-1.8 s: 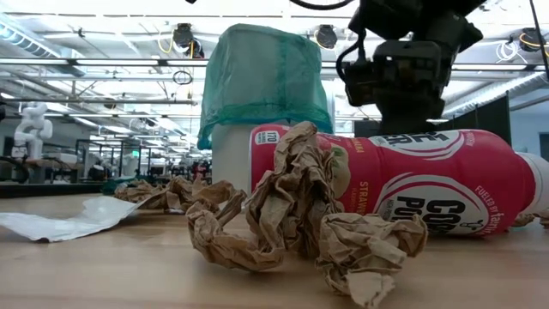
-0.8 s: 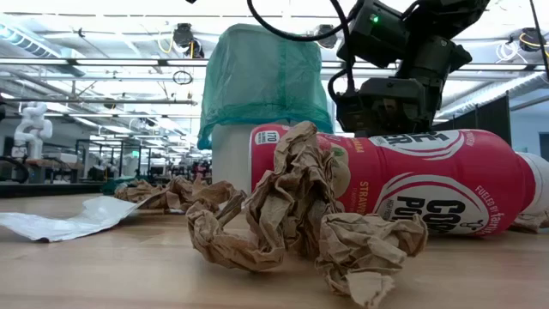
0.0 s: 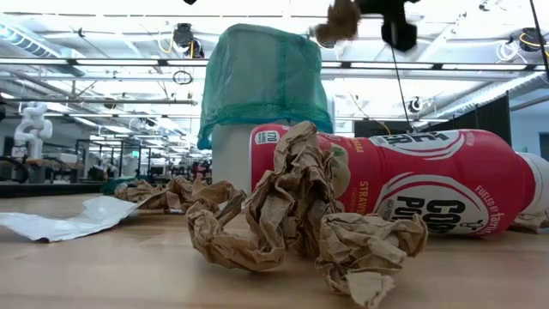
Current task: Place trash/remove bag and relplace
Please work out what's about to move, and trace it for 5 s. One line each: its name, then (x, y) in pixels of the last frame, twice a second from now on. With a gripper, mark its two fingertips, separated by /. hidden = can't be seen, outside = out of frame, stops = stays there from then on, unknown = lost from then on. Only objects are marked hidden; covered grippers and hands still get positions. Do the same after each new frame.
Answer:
robot's left gripper: outside outside outside outside outside (217, 1)/outside (194, 29)/(193, 20) (187, 49)/(186, 41) (178, 72)/(177, 64) (205, 42)/(204, 31) (226, 52)/(229, 49)
robot's right gripper: (340, 16)/(340, 16) outside (276, 40)/(276, 40) (273, 40)/(274, 43) (271, 38)/(275, 45) (293, 15)/(297, 21) outside/(332, 3) stops

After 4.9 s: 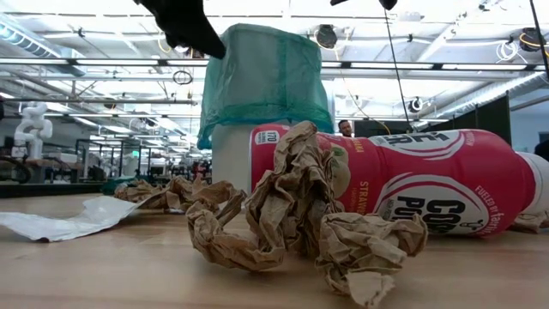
small brown paper ball: (144, 193) (144, 193) (144, 193) (144, 193) (144, 193) (144, 193) (147, 193) (156, 176) (180, 98) (221, 12) (253, 11)
robot's left gripper: (225, 45)/(227, 41) (239, 61)/(243, 59) (208, 42)/(209, 36) (165, 92)/(160, 87) (167, 132)/(162, 128) (161, 158)/(153, 153) (165, 189)/(158, 190) (161, 191)/(160, 191) (186, 93)/(186, 93) outside (264, 9)/(264, 9)

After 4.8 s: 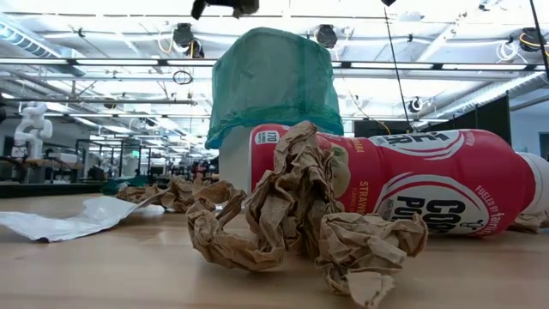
red Core Power bottle: (396, 182) (396, 182) (396, 182) (396, 182) (396, 182) (396, 182) (396, 182) (395, 183) (386, 183) (371, 183) (363, 159)
small brown paper ball: (245, 5) (264, 20) hidden hidden hidden hidden hidden hidden hidden hidden hidden
large twisted brown paper: (300, 219) (300, 219) (300, 219) (300, 219) (300, 219) (300, 219) (300, 219) (298, 221) (295, 225) (285, 232) (274, 235)
robot's left gripper: outside (271, 22)/(273, 20) (269, 24)/(274, 18) (267, 23)/(271, 15) outside outside outside outside outside stops
robot's right gripper: outside outside outside outside outside outside/(386, 4) (463, 36)/(447, 92) (444, 67)/(417, 127) (395, 131)/(372, 165) (411, 160)/(372, 197) (400, 159)/(387, 184)

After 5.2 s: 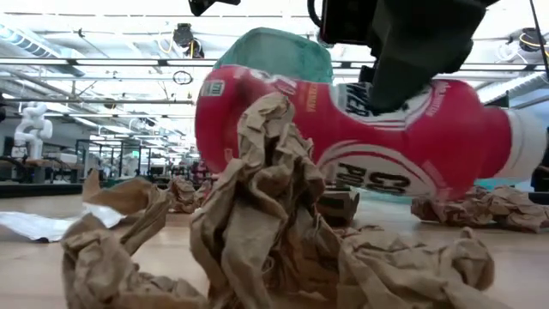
red Core Power bottle: (360, 134) (324, 58) (302, 2) (284, 14) (274, 19) (274, 19) (265, 28) hidden hidden hidden hidden
robot's right gripper: (378, 122)/(371, 140) (335, 45)/(334, 63) outside (282, 5)/(286, 11) (274, 12)/(282, 25) (272, 8)/(281, 21) (272, 6)/(282, 25) (272, 5)/(283, 25) (272, 5)/(282, 25) outside/(274, 19) outside/(289, 26)

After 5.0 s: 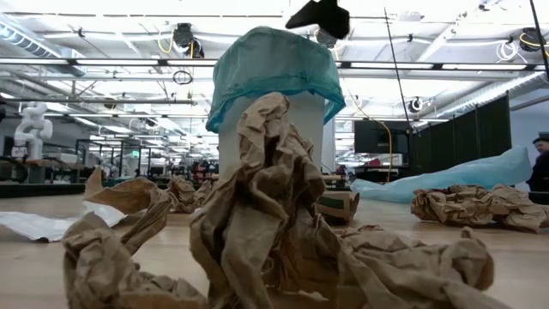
thick brown paper wad: (480, 208) (480, 208) (480, 208) (480, 208) (480, 208) (482, 205) (435, 148) (373, 44) (340, 3) (296, 10) hidden
robot's right gripper: outside/(289, 26) (354, 62)/(363, 94) (443, 103)/(447, 134) (453, 160)/(464, 181) (450, 184)/(461, 198) (450, 206)/(459, 213) (416, 137)/(417, 137) (370, 37)/(370, 37) outside outside (284, 33)/(284, 33)

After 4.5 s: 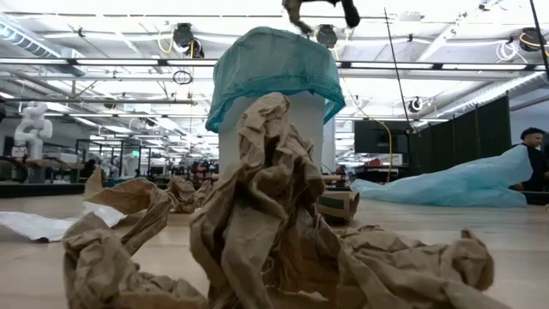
crumpled brown paper strip: (170, 196) (170, 196) (170, 196) (170, 196) (170, 196) (170, 196) (170, 196) (170, 196) (178, 171) (186, 147) (204, 112)
cardboard cup sleeve: (335, 207) (335, 207) (335, 207) (335, 207) (335, 207) (335, 207) (335, 207) (335, 207) (339, 207) (344, 208) (347, 208)
robot's left gripper: outside outside outside outside outside (207, 60)/(205, 48) (176, 118)/(172, 109) (173, 153)/(167, 145) (177, 182)/(169, 175) (178, 174)/(178, 174) (203, 41)/(203, 41)
robot's right gripper: outside (284, 33)/(284, 33) (285, 34)/(286, 35) (283, 31)/(286, 36) outside outside stops

